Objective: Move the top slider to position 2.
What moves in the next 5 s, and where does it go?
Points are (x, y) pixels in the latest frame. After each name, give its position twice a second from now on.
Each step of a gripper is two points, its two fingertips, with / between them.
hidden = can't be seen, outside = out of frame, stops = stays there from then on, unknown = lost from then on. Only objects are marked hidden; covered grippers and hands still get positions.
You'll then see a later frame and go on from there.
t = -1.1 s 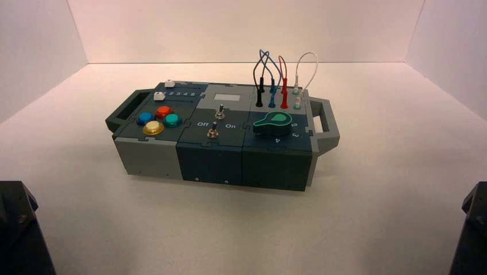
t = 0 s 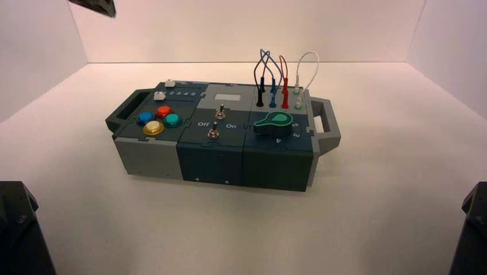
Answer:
robot's left gripper: (102, 4)/(103, 4) (122, 24)/(122, 24) (132, 36)/(132, 36) (144, 54)/(144, 54) (153, 65)/(153, 65) (159, 69)/(159, 69) (162, 77)/(162, 77) (162, 76)/(162, 76) (163, 77)/(164, 77) (167, 81)/(167, 81) (167, 82)/(167, 82)
robot's right gripper: outside outside (298, 14)/(298, 14) (290, 15)/(290, 15) (281, 13)/(281, 13) stops

